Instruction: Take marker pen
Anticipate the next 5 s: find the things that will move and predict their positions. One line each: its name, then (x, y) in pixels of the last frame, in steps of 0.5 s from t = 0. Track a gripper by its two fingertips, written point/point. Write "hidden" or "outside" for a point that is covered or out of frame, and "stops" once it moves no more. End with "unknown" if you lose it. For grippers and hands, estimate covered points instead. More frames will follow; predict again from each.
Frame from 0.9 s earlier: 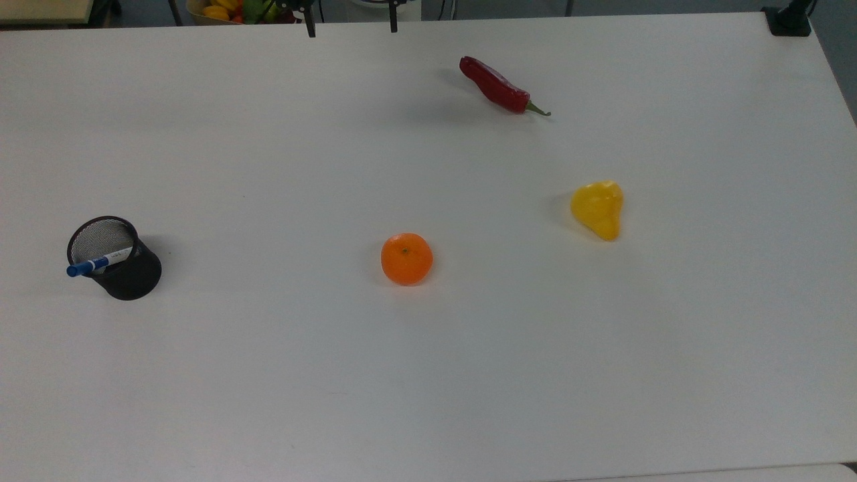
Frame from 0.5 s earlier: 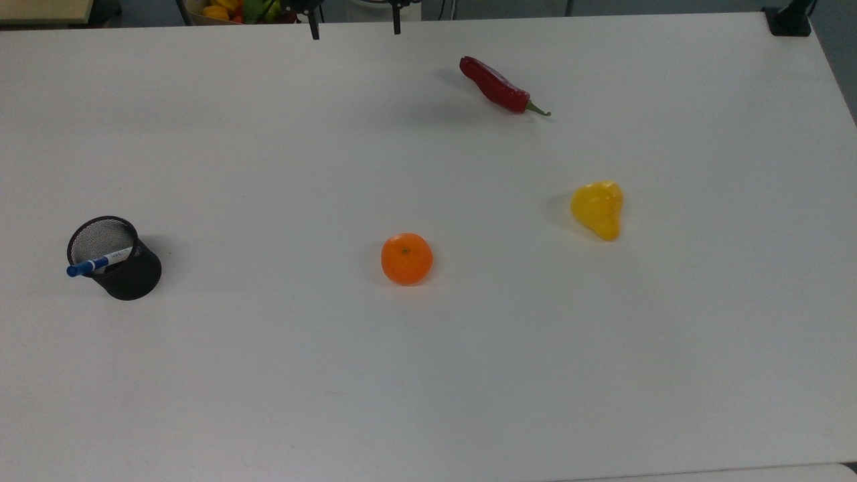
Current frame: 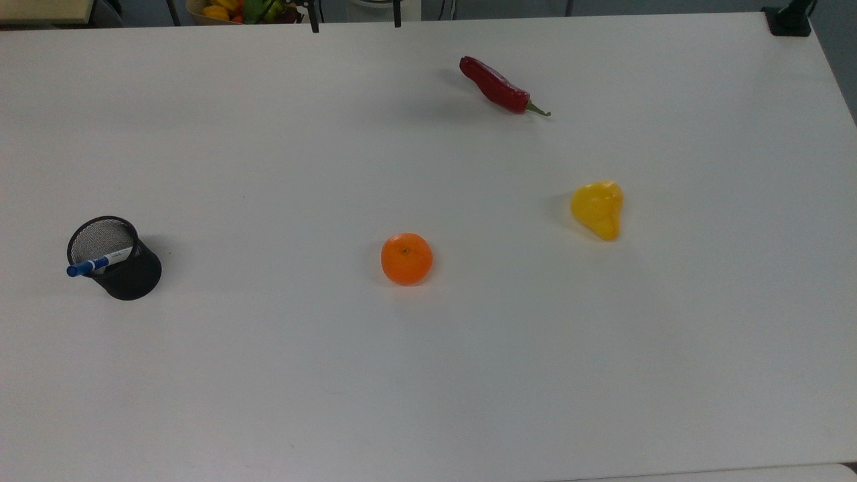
blue and white marker pen: (108, 260) (108, 260) (108, 260) (108, 260) (108, 260) (108, 260) (108, 260) (108, 261) (105, 260) (62, 246) (36, 205)
gripper: (319, 28)/(394, 23) (275, 48)/(352, 48) (186, 122)/(264, 132) (119, 188)/(187, 210) (58, 222)/(120, 251) (44, 242)/(98, 270) (58, 260)/(97, 280) (65, 268)/(85, 278) (67, 271)/(77, 276) (21, 253)/(32, 258) outside

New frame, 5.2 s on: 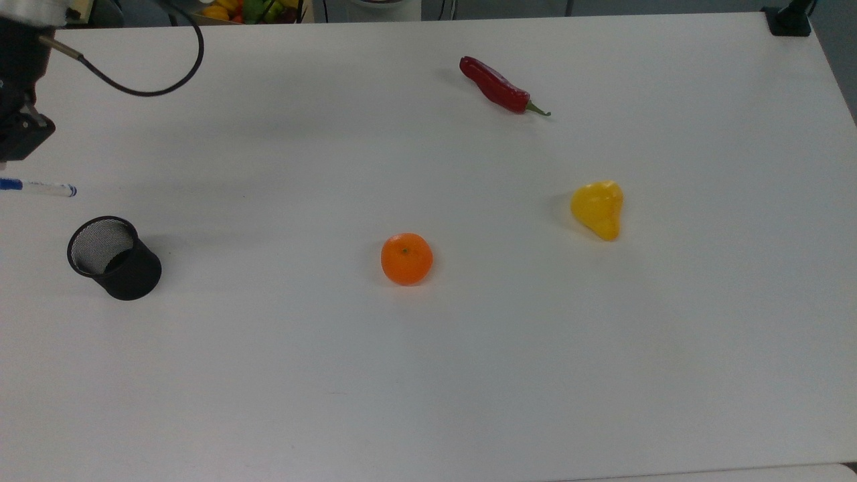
blue and white marker pen: (25, 186) (119, 151) (270, 111) (368, 107) (436, 126) (446, 152) (454, 164) (453, 170) (447, 170) (456, 170) (463, 170)
gripper: outside (61, 156)/(73, 160) (242, 131)/(254, 133) (374, 132)/(386, 132) (439, 166)/(450, 165) (446, 190)/(456, 189) (443, 195)/(461, 194) (425, 193)/(481, 188) (407, 155)/(469, 150) (346, 63)/(415, 65) outside

